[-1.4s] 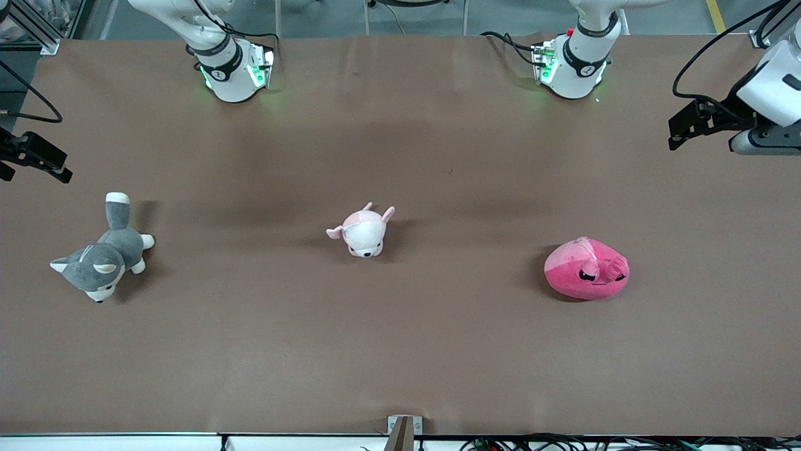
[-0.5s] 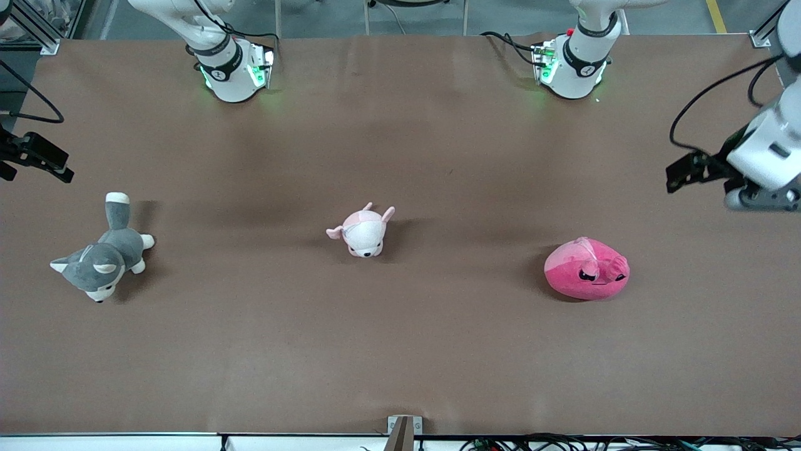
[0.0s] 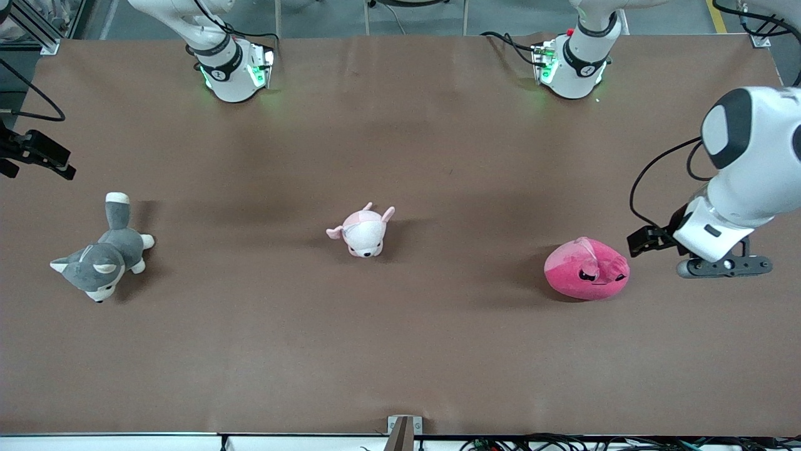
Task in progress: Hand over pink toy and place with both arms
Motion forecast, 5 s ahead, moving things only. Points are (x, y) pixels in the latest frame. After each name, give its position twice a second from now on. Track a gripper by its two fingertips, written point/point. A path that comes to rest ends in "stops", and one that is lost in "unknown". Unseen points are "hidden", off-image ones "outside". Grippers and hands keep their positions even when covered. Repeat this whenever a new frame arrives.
bright pink round plush toy: (586, 269) (586, 269) (586, 269) (581, 265) (554, 243) (528, 221) (484, 205) (404, 199) (343, 192) (317, 182) (310, 175)
robot's left gripper: (635, 253)/(679, 251) (615, 263)/(652, 262) (610, 270)/(638, 269) (613, 270)/(619, 270) (606, 250)/(609, 250) (572, 207)/(575, 207) (493, 192)/(497, 193) (401, 178)/(404, 178) (352, 176)/(355, 175) (316, 158)/(319, 158) (310, 159)/(313, 158)
robot's right gripper: (18, 173)/(71, 175) (18, 173)/(71, 175) (25, 174)/(76, 175) (24, 174)/(75, 175) (21, 173)/(73, 175) (45, 174)/(91, 172) (124, 173)/(151, 166) (175, 173)/(198, 165) (209, 171)/(231, 165) (231, 174)/(253, 167) (244, 168)/(267, 162)

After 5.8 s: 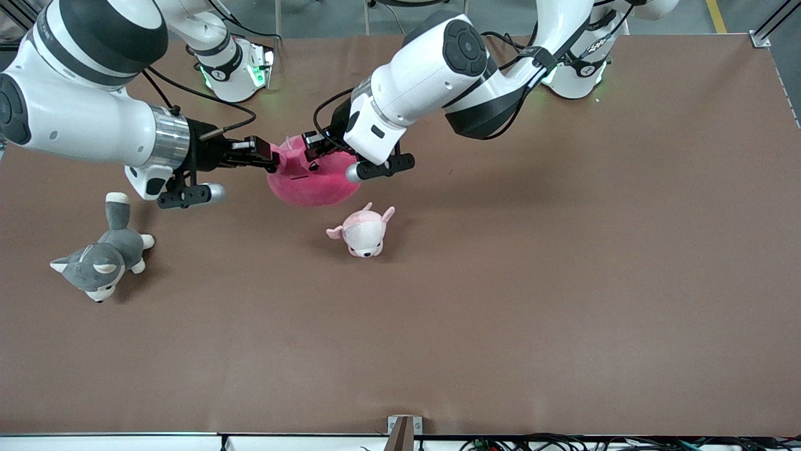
bright pink round plush toy: (314, 172) (316, 171) (303, 174) (282, 186) (253, 212) (225, 238) (219, 248) (222, 248) stops
robot's left gripper: (307, 157)/(311, 157) (307, 157)/(310, 156) (303, 164)/(322, 161) (370, 214)/(411, 207) (516, 248)/(559, 239) (619, 229)/(669, 220) (659, 172)/(715, 169) (661, 141)/(717, 140) (655, 135)/(710, 135) (668, 136)/(724, 139) (667, 139)/(723, 142)
robot's right gripper: (264, 161)/(279, 158) (271, 152)/(274, 152) (270, 150)/(274, 150) (240, 166)/(243, 165) (195, 208)/(198, 207) (186, 231)/(188, 231) (190, 236)/(192, 235) (193, 237)/(195, 236) (195, 238)/(197, 238) (197, 243)/(200, 243) (153, 260)/(176, 256)

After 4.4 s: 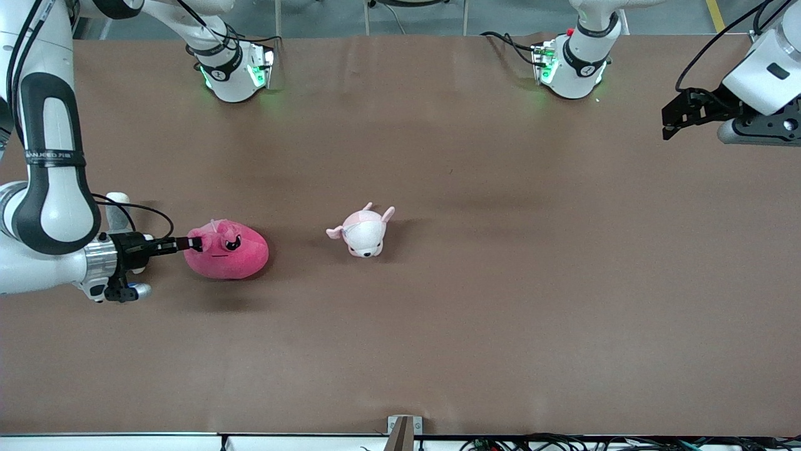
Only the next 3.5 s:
robot's right gripper: (197, 241)/(199, 241) (166, 259)/(184, 256) (79, 235)/(117, 232) outside/(50, 201) outside/(43, 176) (7, 157)/(58, 161) (17, 161)/(67, 164) (21, 158)/(70, 161)

